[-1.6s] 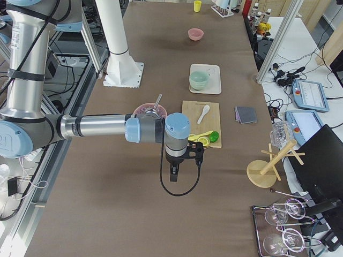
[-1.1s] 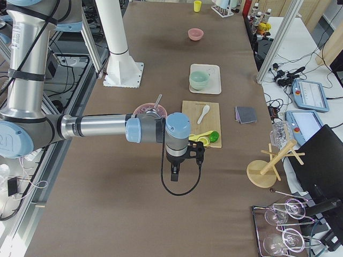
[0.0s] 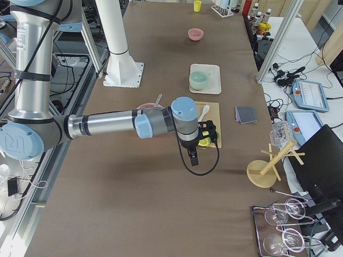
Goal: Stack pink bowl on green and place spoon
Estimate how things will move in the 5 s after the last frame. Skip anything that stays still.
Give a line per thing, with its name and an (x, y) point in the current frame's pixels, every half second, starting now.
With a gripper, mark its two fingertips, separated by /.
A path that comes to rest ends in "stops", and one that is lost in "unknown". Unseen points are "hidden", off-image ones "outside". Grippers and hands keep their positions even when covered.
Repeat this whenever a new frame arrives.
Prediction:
small pink bowl: (196, 34) (196, 34) (196, 34) (196, 34) (196, 34) (196, 34) (196, 35) (196, 37) (199, 43) (202, 50) (202, 58)
robot's left gripper: outside (202, 0)/(198, 4) (198, 13)/(196, 17) (197, 21)/(195, 25) (199, 24)/(197, 28) (198, 28)/(196, 31) (196, 31)/(195, 32) (196, 32)/(196, 32) (201, 31)/(201, 31) (200, 42)/(200, 42) (201, 57)/(201, 57)
robot's right gripper: (190, 146)/(195, 163) (189, 141)/(195, 157) (191, 135)/(195, 151) (192, 133)/(195, 148) (192, 133)/(195, 147) (192, 133)/(195, 147) (192, 133)/(195, 147) (192, 132)/(195, 147) (192, 132)/(195, 147) (195, 130)/(198, 144) (196, 129)/(199, 144)

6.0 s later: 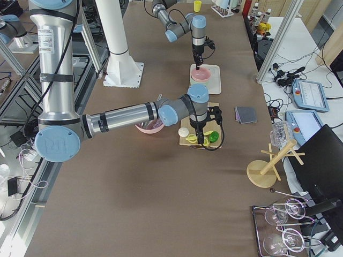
white spoon: hidden hidden hidden hidden (204, 114) (204, 114) (204, 114) (204, 114) (204, 112) (205, 100) (205, 89)
robot's left gripper: (197, 70)/(197, 70) (196, 71)/(196, 71) (196, 68)/(199, 72) (199, 47)/(200, 52) (202, 20)/(200, 24) (198, 4)/(195, 8) stops
robot's right gripper: (197, 128)/(200, 143) (196, 128)/(200, 143) (198, 126)/(202, 141) (203, 117)/(207, 131) (202, 106)/(209, 117) (198, 105)/(207, 113) (196, 110)/(207, 117) (196, 115)/(207, 120) (200, 117)/(205, 120) (202, 118)/(203, 118) (205, 96)/(206, 97)

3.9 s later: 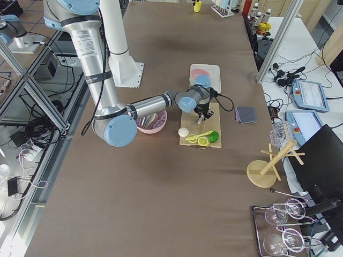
white spoon: (204, 114) (204, 102) (205, 90) (204, 81) (200, 78) (195, 75) (195, 75) (195, 76) (196, 76) hidden hidden
robot's left gripper: (197, 3)/(193, 7) (197, 3)/(193, 6) (196, 3)/(193, 6) (196, 3)/(193, 7) (196, 3)/(192, 7) (196, 4)/(192, 7) (195, 4)/(192, 7) outside/(191, 4) outside/(187, 1) outside outside
robot's right gripper: (199, 117)/(206, 120) (202, 119)/(203, 119) (205, 100)/(206, 101) (202, 75)/(202, 76) (192, 72)/(193, 73) (190, 74)/(191, 75) (190, 71)/(193, 77) (199, 72)/(202, 80) (210, 82)/(213, 91) (214, 109)/(219, 121) (199, 151)/(203, 167)

